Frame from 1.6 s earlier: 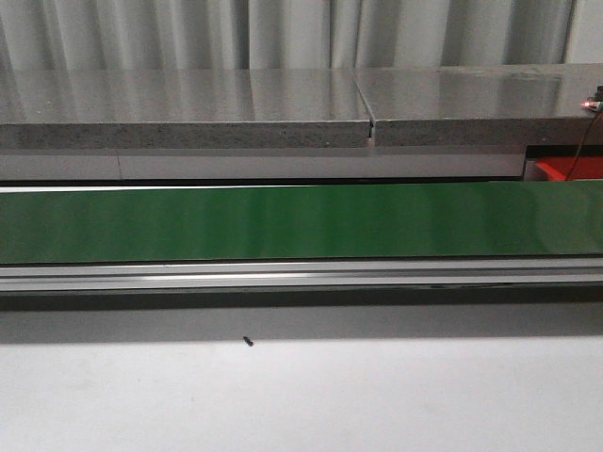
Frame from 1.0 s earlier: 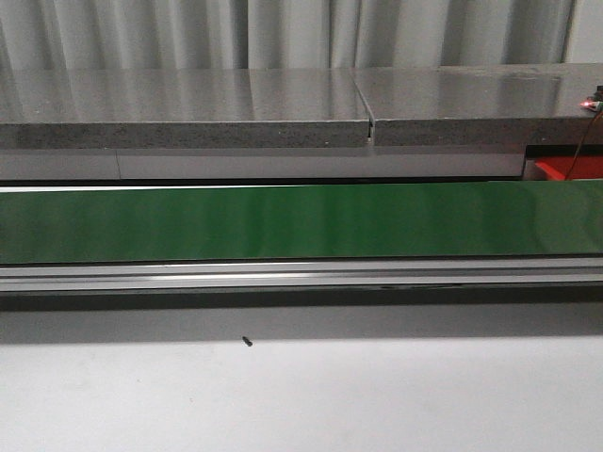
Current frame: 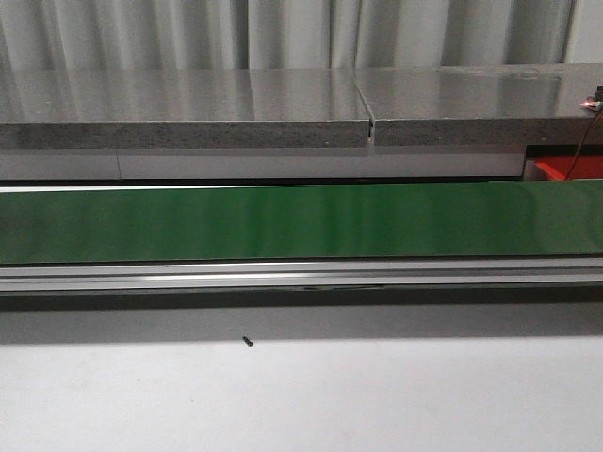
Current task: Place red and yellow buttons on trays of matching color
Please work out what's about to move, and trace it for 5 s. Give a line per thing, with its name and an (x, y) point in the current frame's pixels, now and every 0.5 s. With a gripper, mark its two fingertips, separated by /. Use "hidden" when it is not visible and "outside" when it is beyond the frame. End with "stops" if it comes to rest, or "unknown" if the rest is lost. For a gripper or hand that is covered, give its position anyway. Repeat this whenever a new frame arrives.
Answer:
yellow push button: hidden hidden hidden (10, 190) (33, 184) (66, 183) (104, 183) (139, 182) (171, 181) (205, 181) (241, 180)

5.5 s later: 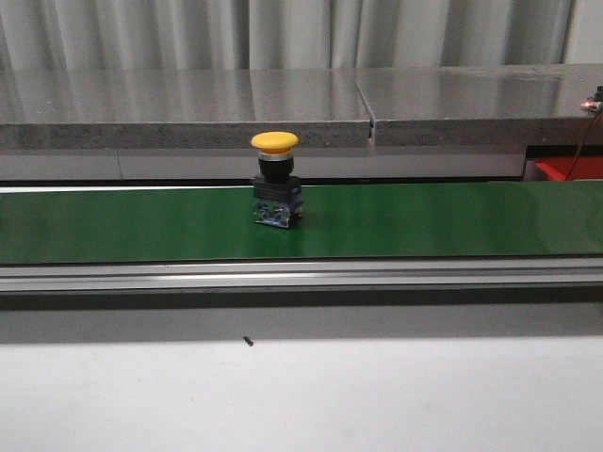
yellow push button: (277, 180) (315, 179) (350, 179) (385, 178) (418, 177) (453, 176) (483, 175) (507, 174) hidden hidden hidden
yellow push button: hidden (5, 202) (22, 187) (54, 186) (86, 185) (121, 185) (159, 183) (198, 183) (236, 182) (273, 181) (309, 181)
robot's right gripper: outside outside outside outside outside (519, 34)/(570, 45) (493, 123)/(543, 129) (489, 149)/(522, 152) outside outside outside

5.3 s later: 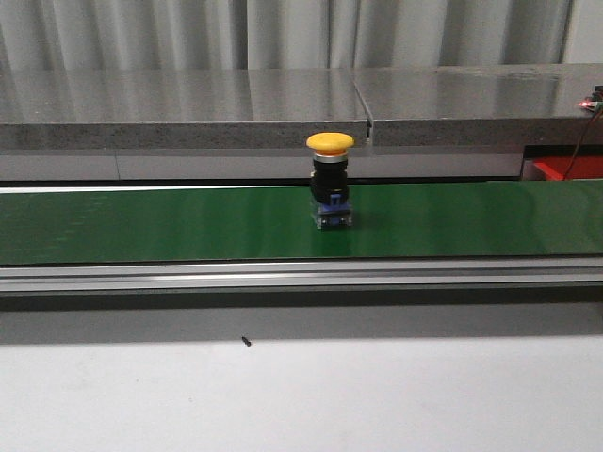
yellow push button: (331, 181) (369, 180) (403, 180) (438, 179) (473, 177) (548, 145) hidden hidden hidden hidden hidden
robot's right gripper: outside outside (539, 84)/(596, 87) (448, 108)/(507, 116) (450, 159)/(504, 161) (494, 132)/(532, 133) outside outside outside outside outside

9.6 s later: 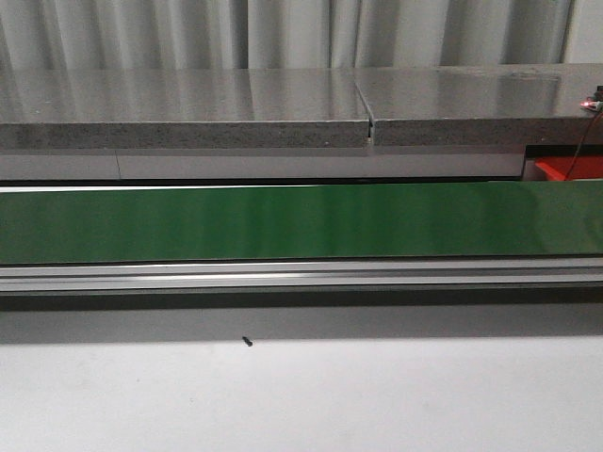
red push button: hidden hidden hidden hidden hidden hidden hidden (3, 217) (10, 201) (34, 190) (69, 189)

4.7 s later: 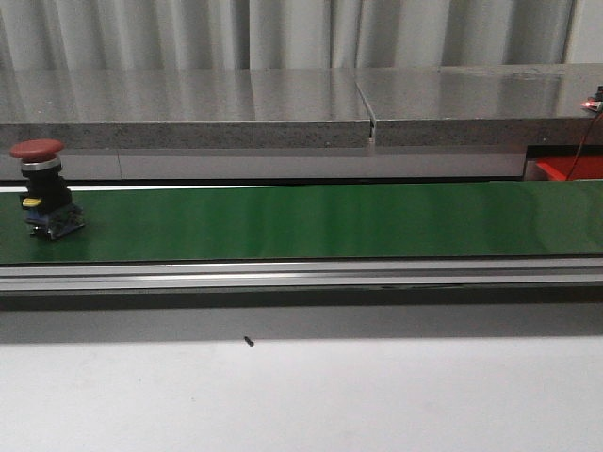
red push button: (46, 189) (84, 189) (122, 188) (160, 187) (199, 186) (234, 186) (273, 185) (308, 185) (350, 184) (387, 183) (424, 183)
yellow push button: hidden hidden hidden hidden hidden hidden hidden (14, 189) (41, 187) (76, 186) (110, 185)

